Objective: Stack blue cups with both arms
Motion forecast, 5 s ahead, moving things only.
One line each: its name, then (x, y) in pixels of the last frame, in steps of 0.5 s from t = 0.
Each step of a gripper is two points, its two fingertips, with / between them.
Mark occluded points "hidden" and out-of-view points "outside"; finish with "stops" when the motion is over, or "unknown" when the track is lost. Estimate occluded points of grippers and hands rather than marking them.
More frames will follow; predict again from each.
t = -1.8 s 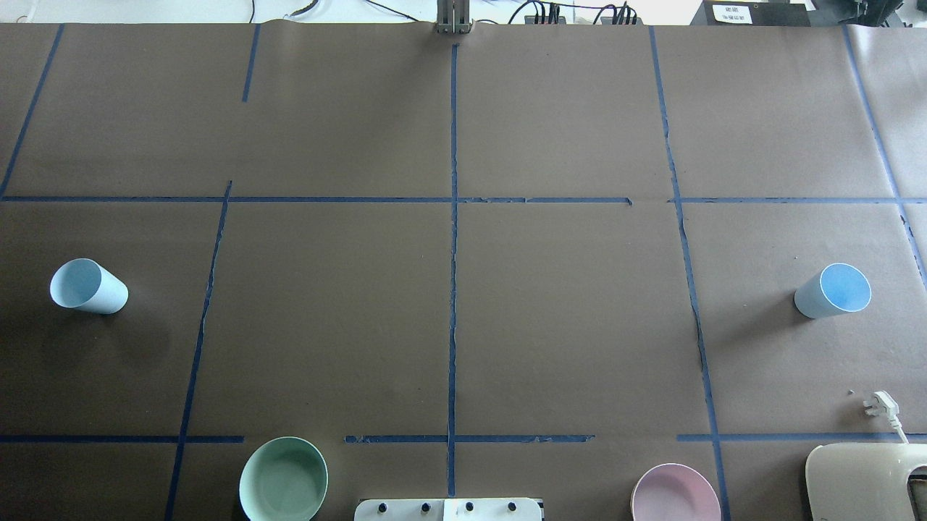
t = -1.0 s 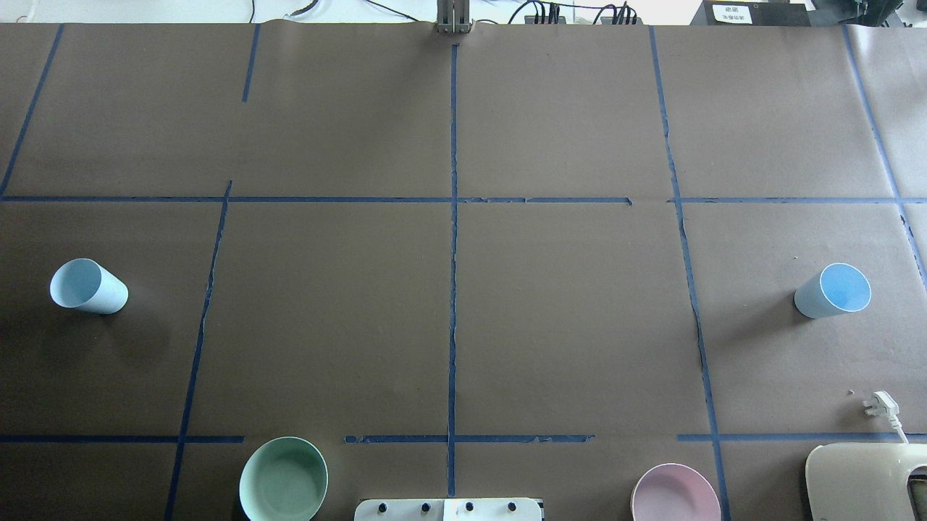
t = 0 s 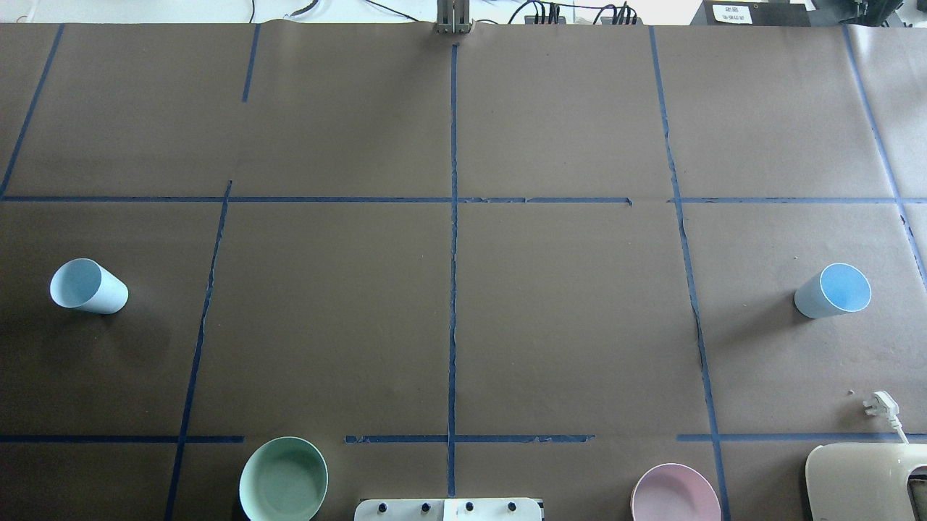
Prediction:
pale blue cup: (88, 287) (88, 287) (88, 286) (90, 282) (130, 272) (231, 254) (333, 237) (410, 231) (439, 251) (448, 258) (448, 259)
robot's left gripper: outside outside/(47, 282) (18, 287)/(74, 284) (63, 285)/(102, 284) (91, 282)/(96, 282) (137, 260)/(139, 260) (299, 231)/(301, 231) (414, 244)/(416, 243) (432, 269)/(437, 268) (394, 257)/(444, 252) (224, 213)/(282, 223)

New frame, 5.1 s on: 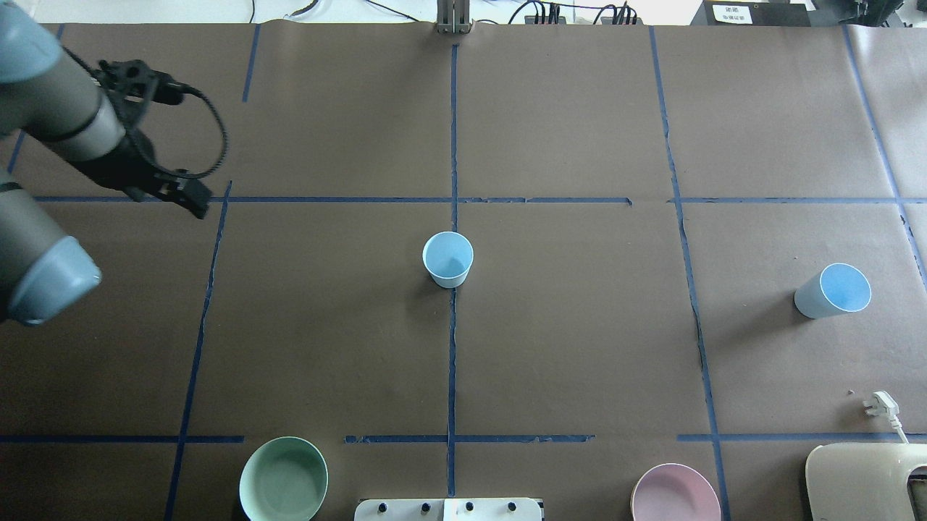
blue cup: (833, 291) (833, 291) (833, 291) (833, 291) (833, 291) (833, 294) (806, 283) (658, 231) (511, 227) (455, 236) (443, 252)
robot's left gripper: (144, 197)/(200, 213) outside outside outside stops
robot's right gripper: outside outside (887, 236)/outside (869, 287)/(924, 281) (853, 299)/(905, 292) (861, 295)/(871, 294) (819, 263)/(821, 263) (685, 222)/(687, 222) (520, 234)/(523, 235) (476, 242)/(478, 243) (459, 245)/(471, 249)

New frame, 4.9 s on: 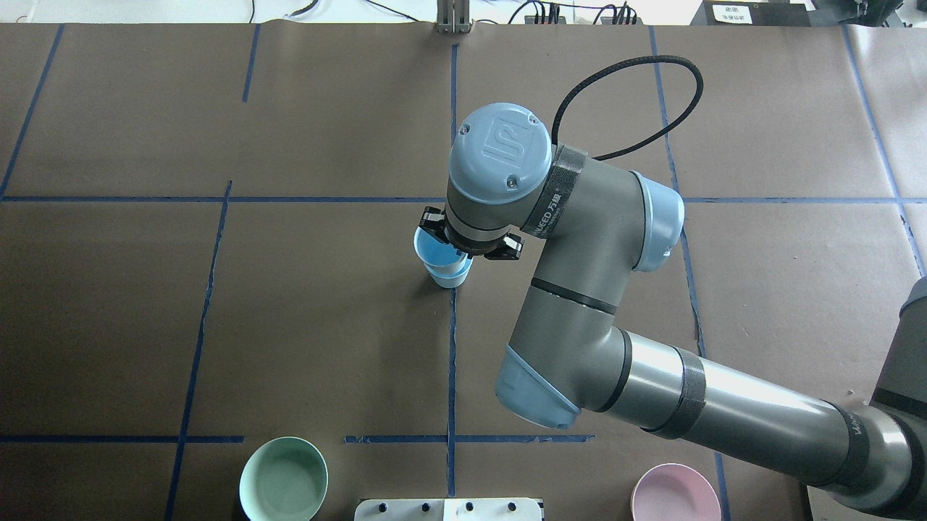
robot's right gripper: (468, 247)/(471, 248) (445, 229)/(492, 244) (570, 169)/(628, 176) (807, 173)/(859, 163) outside outside stops

